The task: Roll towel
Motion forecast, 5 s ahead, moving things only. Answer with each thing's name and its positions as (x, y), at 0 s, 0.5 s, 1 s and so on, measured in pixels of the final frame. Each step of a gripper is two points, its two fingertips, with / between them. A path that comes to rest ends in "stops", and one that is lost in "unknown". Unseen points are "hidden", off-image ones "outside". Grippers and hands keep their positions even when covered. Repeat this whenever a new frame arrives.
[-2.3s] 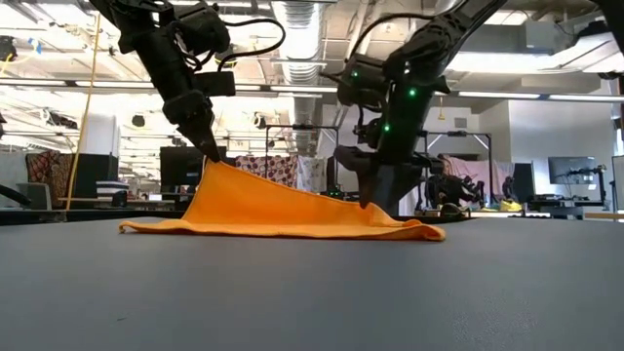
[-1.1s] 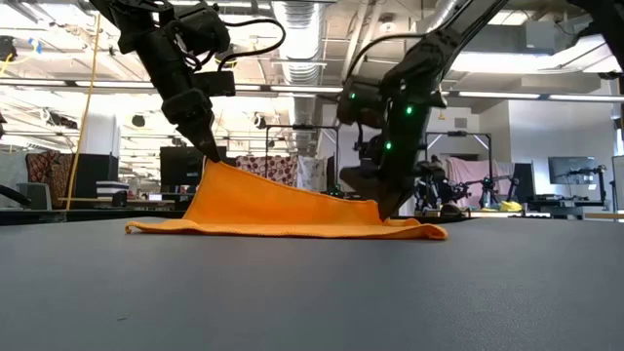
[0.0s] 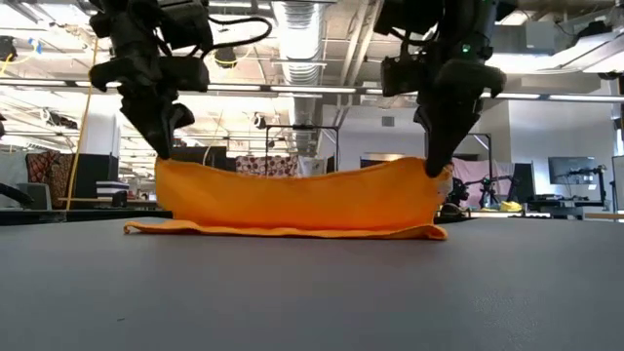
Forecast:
orange towel: (297, 203) (296, 201) (296, 198) (296, 204) (298, 212) (301, 216) (302, 216) (308, 215) (312, 212) (306, 219) (300, 226)
robot's left gripper: (168, 157)/(168, 157) (153, 200)/(153, 200) (197, 152)/(197, 152) (205, 144)/(205, 144) (161, 177)/(161, 177) (150, 196)/(150, 196) (148, 198)/(148, 198) (148, 199)/(148, 199) (143, 201)/(143, 201) (144, 201)/(142, 201) (132, 201)/(126, 198)
robot's right gripper: (432, 176)/(432, 176) (436, 197)/(436, 197) (417, 187)/(417, 186) (405, 175)/(405, 175) (438, 195)/(438, 195) (444, 203)/(444, 203) (452, 204)/(452, 204) (457, 198)/(456, 198) (459, 192)/(459, 192) (479, 192)/(471, 193) (478, 193)/(467, 194)

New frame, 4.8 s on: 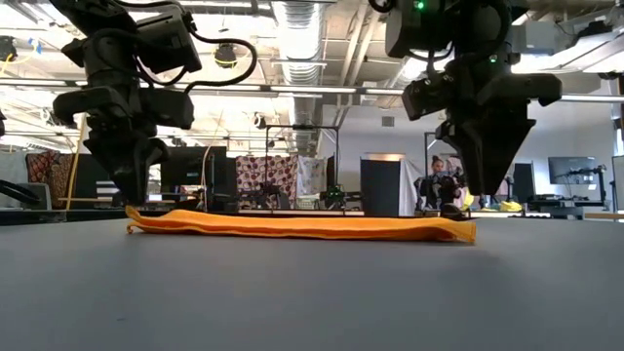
orange towel: (300, 226) (300, 226) (300, 226) (300, 226) (294, 225) (288, 225) (289, 222) (300, 217) (304, 215) (303, 215) (291, 183)
robot's left gripper: (141, 201)/(137, 199) (141, 177)/(135, 174) (221, 158)/(223, 154) (207, 199)/(208, 195) (193, 216)/(193, 214) (174, 234)/(175, 234) (180, 206)/(181, 207) (186, 188)/(190, 189) (189, 218)/(193, 217) (180, 231)/(181, 231) (216, 158)/(216, 158)
robot's right gripper: (491, 193)/(478, 194) (452, 174)/(445, 179) (414, 160)/(421, 169) (422, 190)/(425, 199) (431, 229)/(430, 234) (428, 236)/(428, 237) (403, 183)/(403, 184) (398, 171)/(398, 171) (400, 176)/(400, 177) (400, 177)/(400, 177) (394, 174)/(394, 175)

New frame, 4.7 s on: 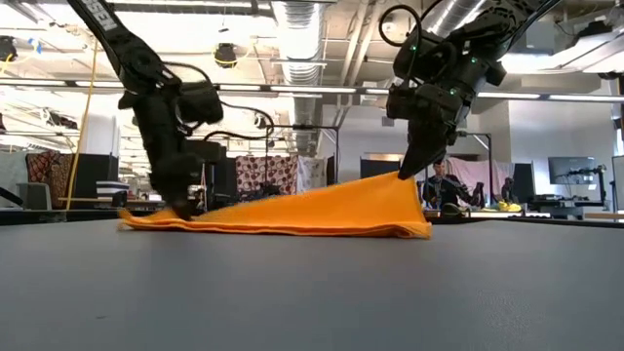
orange towel: (297, 213) (287, 164) (283, 160) (288, 179) (283, 207) (270, 221) (267, 223) (267, 223) (267, 223) (264, 223) (284, 222)
robot's left gripper: (184, 223)/(184, 223) (227, 107)/(227, 107) (180, 99)/(180, 99) (196, 82)/(196, 82) (196, 172)/(196, 172) (177, 187)/(180, 190) (189, 166)/(196, 166) (210, 185)/(216, 181) (217, 181)/(223, 176) stops
robot's right gripper: (400, 177)/(400, 177) (378, 146)/(379, 146) (402, 148)/(402, 148) (415, 111)/(414, 111) (395, 192)/(396, 192) (396, 190)/(405, 192) (383, 184)/(400, 191) (381, 210)/(402, 221) (390, 215)/(413, 223) (378, 226)/(402, 234) (373, 223)/(390, 229)

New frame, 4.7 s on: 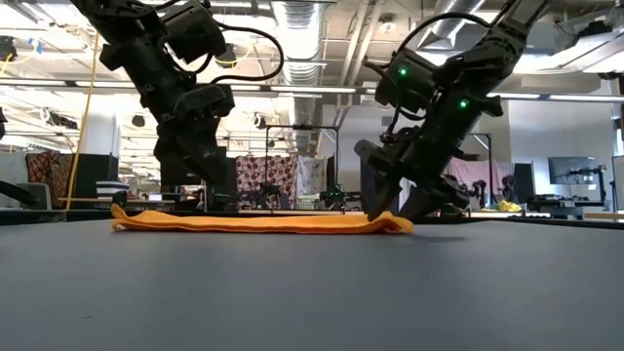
orange towel: (262, 223) (298, 221) (334, 218) (363, 216) (375, 220) (366, 226) (334, 227) (303, 227) (274, 228) (263, 229) (262, 229)
robot's left gripper: (217, 181)/(223, 176) (221, 179)/(228, 173) (247, 180)/(254, 173) (257, 206)/(262, 201) (284, 172)/(290, 166) (273, 183)/(278, 179) (249, 223)/(255, 220) (203, 242)/(206, 238) (203, 160)/(199, 145) (217, 177)/(218, 172) (184, 241)/(182, 238)
robot's right gripper: (369, 219)/(393, 229) (374, 221)/(379, 223) (409, 177)/(409, 177) (455, 182)/(458, 183) (464, 175)/(473, 176) (442, 166)/(459, 173) (455, 208)/(470, 210) (433, 230)/(443, 229) (398, 195)/(403, 195) (367, 207)/(372, 213) (371, 234)/(376, 238)

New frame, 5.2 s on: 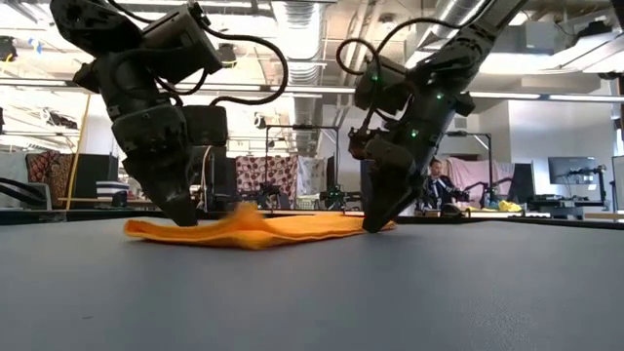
orange towel: (261, 229) (258, 231) (255, 232) (255, 233) (302, 230) stops
robot's left gripper: (184, 239)/(183, 235) (197, 214)/(195, 201) (215, 203)/(213, 195) (202, 232)/(200, 223) (202, 225)/(197, 213) (246, 145)/(242, 128) (242, 148)/(238, 135) (211, 175)/(197, 174) (222, 199)/(205, 207) (241, 209)/(224, 220) (257, 228)/(239, 241)
robot's right gripper: (368, 231)/(374, 233) (366, 216)/(373, 217) (354, 209)/(360, 212) (338, 223)/(344, 224) (331, 225)/(336, 223) (361, 202)/(360, 203) (402, 176)/(393, 179) (417, 218)/(391, 202) (403, 232)/(384, 213) (387, 249)/(371, 232) (387, 251)/(373, 235)

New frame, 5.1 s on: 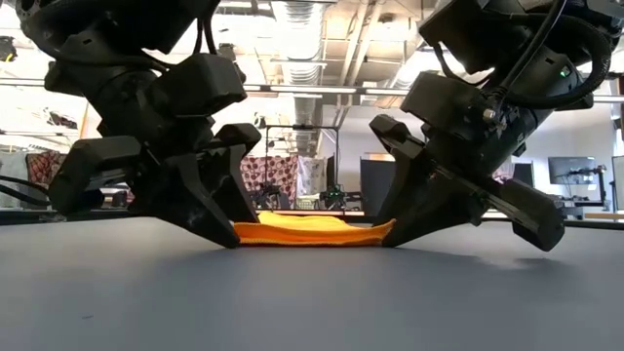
orange towel: (307, 230) (307, 230) (312, 221) (317, 222) (319, 229) (315, 229) (312, 229) (310, 229) stops
robot's left gripper: (257, 229)/(240, 242) (243, 244)/(242, 244) (219, 236)/(219, 236) (201, 246)/(201, 246) (202, 256)/(202, 256) (188, 258)/(188, 258) (188, 260)/(188, 260) (186, 261)/(186, 260) (178, 261)/(178, 261) (180, 262)/(180, 262) (187, 261)/(187, 261)
robot's right gripper: (387, 250)/(376, 239) (380, 244)/(379, 243) (401, 217)/(400, 218) (415, 226)/(415, 227) (420, 250)/(419, 254) (416, 229)/(415, 237) (430, 170)/(420, 177) (399, 178)/(379, 183) (377, 194)/(358, 198) (381, 214)/(366, 215) (382, 244)/(368, 243)

